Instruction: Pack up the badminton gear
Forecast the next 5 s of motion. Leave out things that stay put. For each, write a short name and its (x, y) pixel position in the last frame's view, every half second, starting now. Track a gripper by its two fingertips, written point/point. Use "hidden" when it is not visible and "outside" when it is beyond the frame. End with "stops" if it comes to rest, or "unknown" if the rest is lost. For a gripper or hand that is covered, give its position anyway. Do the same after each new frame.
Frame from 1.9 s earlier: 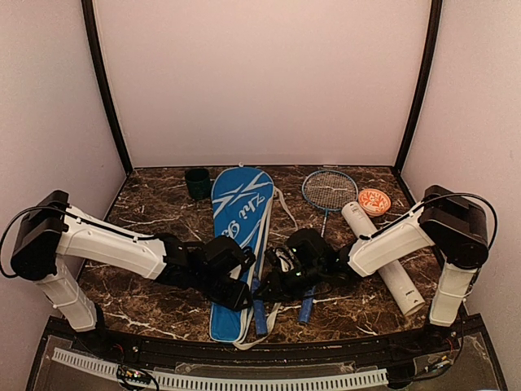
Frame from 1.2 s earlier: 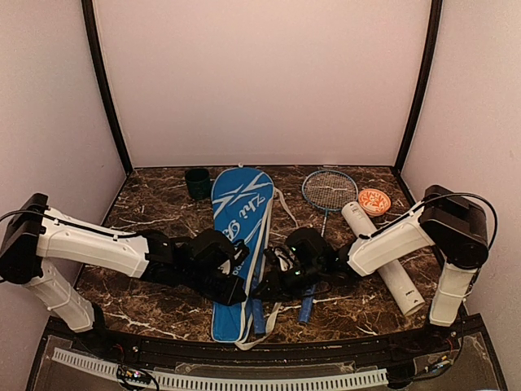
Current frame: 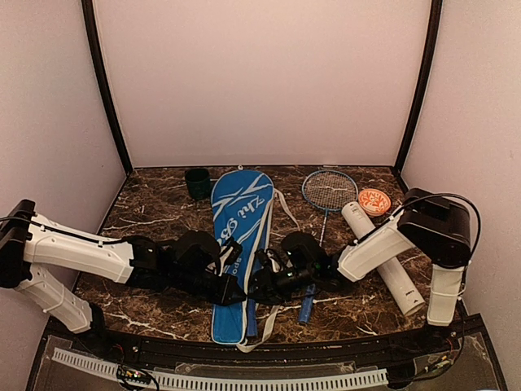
blue badminton racket: (245, 244) (254, 247) (256, 255) (245, 246) (244, 244) hidden hidden hidden hidden hidden hidden
robot's right gripper: (239, 295)/(248, 299) (255, 303)/(269, 308) (265, 317)/(270, 318) (250, 301)/(254, 302) (246, 295)/(249, 297) (244, 293)/(253, 299) (255, 294)/(263, 297) (247, 307)/(249, 307) (238, 304)/(243, 307) (235, 302)/(235, 303) (252, 291)/(261, 292)

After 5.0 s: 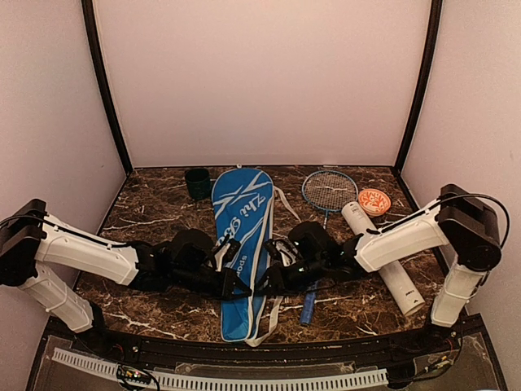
blue badminton racket: (323, 236) (323, 236) (322, 236) (318, 234) (314, 232) (317, 224) (325, 244) (329, 254) (329, 257) stops
robot's left gripper: (250, 293)/(250, 293) (250, 293)/(250, 293) (250, 291)/(250, 291) (249, 290)/(250, 290) (248, 289)/(248, 289) (243, 258)/(257, 260) (244, 252)/(263, 259) (242, 255)/(257, 263) (244, 249)/(254, 253) (250, 254)/(251, 254) (250, 248)/(250, 248)
robot's right gripper: (255, 290)/(263, 291) (303, 260)/(311, 263) (313, 250)/(320, 254) (314, 242)/(319, 245) (313, 240)/(314, 240) (318, 234)/(319, 234) (328, 255)/(329, 255) (332, 265)/(333, 266) (331, 268)/(333, 268) stops

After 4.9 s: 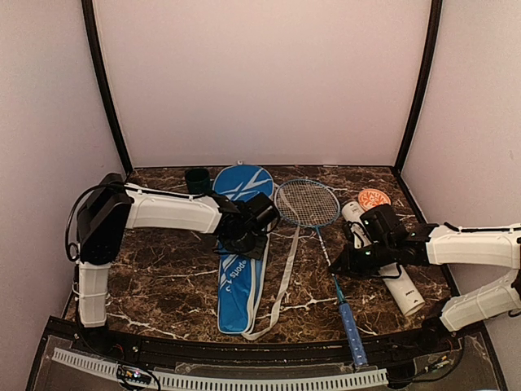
blue racket bag: (243, 239) (241, 239) (246, 239) (248, 241) (253, 243) (259, 248) (258, 253) (254, 256) (254, 256) (260, 255) (263, 249)
blue badminton racket: (326, 259) (328, 267) (318, 278) (303, 272) (286, 262) (278, 260) (273, 261) (267, 261) (268, 262) (272, 261) (273, 248)
robot's left gripper: (250, 250)/(251, 250) (247, 239)/(247, 239) (251, 231)/(252, 231) (252, 236)/(252, 236) (261, 238)/(261, 238) (269, 248)/(269, 248) (276, 255)/(277, 255) (242, 241)/(257, 244) (220, 231)/(235, 228) (236, 232)/(249, 230) (240, 229)/(254, 228)
robot's right gripper: (330, 270)/(331, 270) (333, 279)/(334, 279) (328, 299)/(329, 299) (317, 290)/(318, 289) (290, 275)/(291, 275) (282, 271)/(283, 271) (278, 274)/(279, 274) (274, 275)/(275, 275) (272, 277)/(273, 277) (274, 276)/(275, 276) (271, 257)/(276, 258)

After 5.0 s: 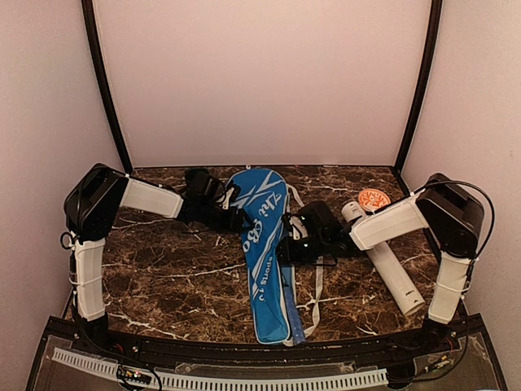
robot's left gripper: (240, 229)/(254, 228) (239, 229)/(252, 228) (220, 226)/(234, 228) (238, 300)/(254, 307) (240, 312)/(257, 318) (240, 315)/(255, 321) (242, 316)/(255, 321) (244, 316)/(255, 321) (246, 312)/(257, 317) (240, 311)/(253, 317) (252, 297)/(266, 304)
robot's right gripper: (270, 258)/(276, 258) (282, 264)/(295, 262) (294, 324)/(304, 305) (291, 347)/(300, 326) (284, 345)/(294, 326) (282, 341)/(292, 323) (282, 354)/(291, 333) (275, 348)/(282, 332) (277, 334)/(283, 323) (281, 336)/(291, 320) (287, 335)/(295, 326)

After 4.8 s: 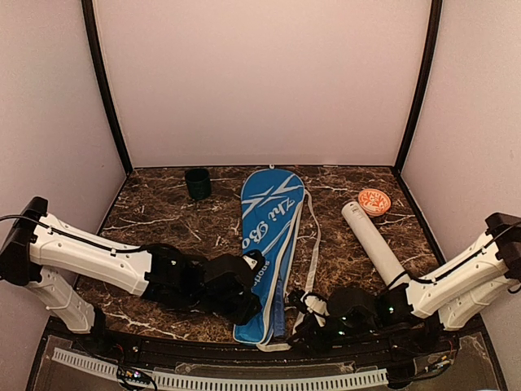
blue racket bag: (267, 248) (267, 248) (266, 248) (265, 248) (265, 248) (265, 248) (268, 248) (271, 248) (271, 248) (263, 248) (253, 248)
blue badminton racket: (275, 245) (275, 245) (274, 245) (274, 245) (273, 246) (273, 246) (276, 246) (279, 247) (279, 247) (270, 247) (260, 247)
robot's left gripper: (246, 301)/(260, 308) (262, 293)/(275, 299) (258, 298)/(271, 304) (250, 310)/(262, 316) (252, 317)/(259, 320) (255, 318)/(256, 318) (259, 312)/(259, 312) (263, 312)/(263, 312) stops
robot's right gripper: (288, 340)/(296, 329) (283, 321)/(290, 318) (276, 329)/(282, 327) (276, 329)/(281, 328) (275, 329)/(279, 329) (275, 329)/(279, 329) (272, 324)/(274, 324) (267, 319)/(270, 318) (289, 330)/(297, 329) (282, 327)/(286, 328) (276, 324)/(281, 325)

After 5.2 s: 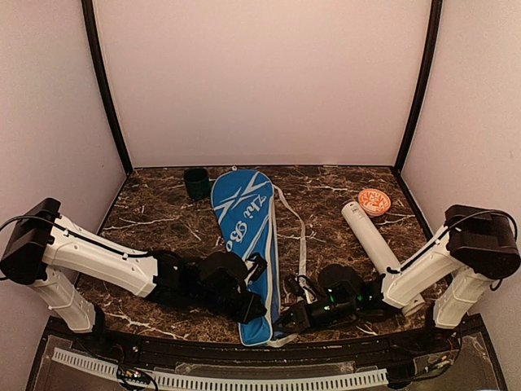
blue racket bag: (250, 248) (251, 249) (251, 249) (250, 249) (250, 250) (252, 251) (252, 252) (252, 252) (244, 253) (233, 254) (233, 254)
robot's left gripper: (265, 313)/(265, 313) (266, 313)/(266, 313) (266, 313)/(266, 313) (266, 314)/(266, 314) (266, 314)/(266, 314) (268, 317)/(268, 317) (249, 299)/(260, 306) (262, 260)/(268, 262) (257, 273)/(261, 275) (233, 234)/(248, 238) (252, 223)/(267, 229)
robot's right gripper: (274, 326)/(279, 326) (274, 320)/(283, 319) (284, 326)/(290, 325) (281, 328)/(284, 327) (274, 326)/(276, 326) (267, 326)/(270, 325) (285, 298)/(293, 296) (284, 278)/(290, 277) (269, 293)/(272, 292) (258, 292)/(262, 292) (286, 246)/(291, 246)

